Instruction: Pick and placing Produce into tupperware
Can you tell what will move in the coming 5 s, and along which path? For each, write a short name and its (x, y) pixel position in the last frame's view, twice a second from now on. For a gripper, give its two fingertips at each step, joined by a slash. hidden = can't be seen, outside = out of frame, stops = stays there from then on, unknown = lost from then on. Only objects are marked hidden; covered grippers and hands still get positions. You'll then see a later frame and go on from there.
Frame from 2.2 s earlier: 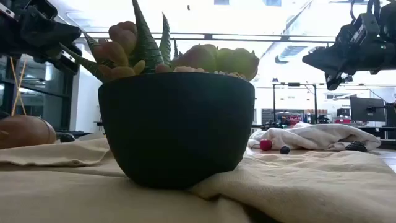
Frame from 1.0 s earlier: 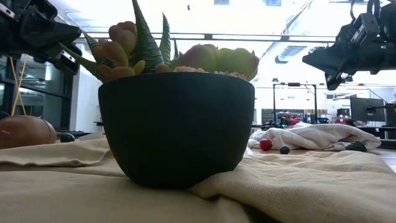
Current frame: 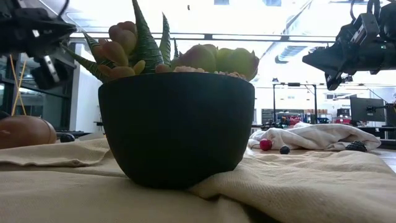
robot's left gripper: (76, 17)/(76, 17) (77, 13)/(77, 13) (78, 15)/(78, 15) (78, 15)/(78, 15) (90, 23)/(90, 23) outside outside outside outside outside (121, 22)/(121, 22)
robot's right gripper: (302, 62)/(302, 62) (302, 62)/(302, 62) (300, 66)/(300, 66) (304, 34)/(304, 34) outside outside outside (257, 16)/(257, 16) (247, 31)/(247, 31) stops

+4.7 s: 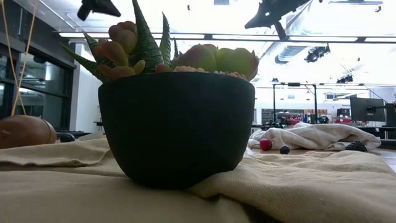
robot's left gripper: (121, 10)/(121, 10) (123, 31)/(123, 31) (120, 63)/(121, 59) (121, 77)/(120, 74) (123, 91)/(123, 89) (120, 98)/(121, 96) (117, 112)/(115, 110) (125, 111)/(124, 109) (126, 115)/(124, 114) (124, 124)/(122, 123) (126, 127)/(123, 125)
robot's right gripper: (244, 27)/(244, 27) (245, 30)/(245, 30) (244, 29)/(244, 29) (247, 34)/(247, 34) (253, 42)/(253, 42) (256, 48)/(259, 50) (257, 55)/(261, 57) (257, 61)/(260, 63) stops

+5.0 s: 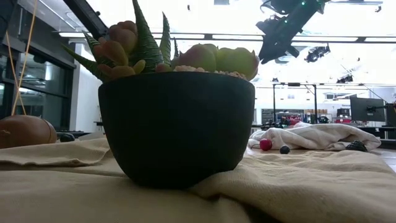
robot's left gripper: (126, 127)/(123, 125) (124, 134)/(122, 132) (124, 133)/(122, 132) (124, 133)/(123, 132) (124, 133)/(123, 132) (126, 132)/(126, 131) (135, 121)/(135, 120) (143, 105)/(144, 104) (152, 83)/(153, 82) (163, 59)/(164, 56) (163, 52)/(163, 46)

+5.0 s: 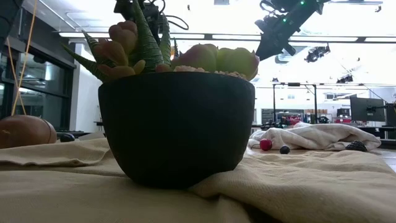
orange slice: (166, 57) (167, 38) (168, 17) (172, 39) (185, 47) hidden hidden hidden hidden hidden hidden
robot's left gripper: (163, 52)/(163, 46) (168, 39)/(168, 32) (173, 15)/(170, 5) (172, 44)/(173, 38) (186, 44)/(186, 40) (204, 63)/(204, 60) (212, 83)/(212, 81) (216, 89)/(216, 88) (214, 104)/(213, 103) stops
robot's right gripper: (255, 58)/(258, 61) (255, 58)/(258, 61) (255, 58)/(258, 61) (255, 58)/(258, 60) (251, 53)/(254, 56) (245, 39)/(247, 43) (247, 30)/(250, 33) (250, 27)/(252, 30) (252, 24)/(255, 27) stops

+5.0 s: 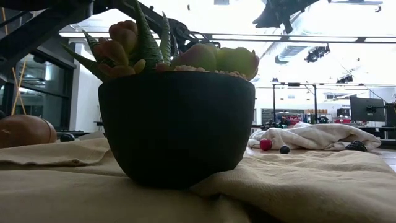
robot's left gripper: (213, 106)/(213, 104) (213, 106)/(214, 104) (207, 84)/(208, 80) (203, 55)/(204, 52) (196, 33)/(196, 33) (179, 10)/(179, 10) outside outside (64, 0)/(64, 0) (60, 36)/(60, 36) (60, 44)/(60, 44)
robot's right gripper: (252, 24)/(255, 27) (253, 26)/(255, 29) (261, 23)/(263, 26) (266, 31)/(268, 34) (271, 36)/(273, 39) (280, 37)/(282, 42) (276, 32)/(279, 38) (281, 13)/(284, 21) (282, 23)/(286, 32) (285, 19)/(289, 29) (288, 19)/(292, 29)

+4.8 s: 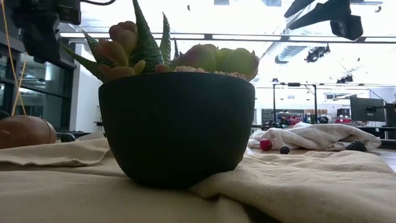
robot's left gripper: (60, 51)/(60, 51) (56, 38)/(56, 38) (32, 60)/(32, 60) (41, 84)/(41, 84) (54, 84)/(59, 81) (49, 101)/(60, 96) (50, 112)/(57, 110) (46, 123)/(55, 122) (59, 122)/(69, 122) (63, 122)/(74, 121) (63, 122)/(75, 121)
robot's right gripper: (287, 19)/(291, 28) (294, 27)/(298, 36) (304, 24)/(308, 33) (307, 16)/(310, 25) (307, 14)/(309, 23) (307, 26)/(309, 32) (316, 30)/(317, 36) (316, 30)/(317, 36) (314, 29)/(316, 36) (313, 27)/(315, 34) (327, 40)/(327, 45)

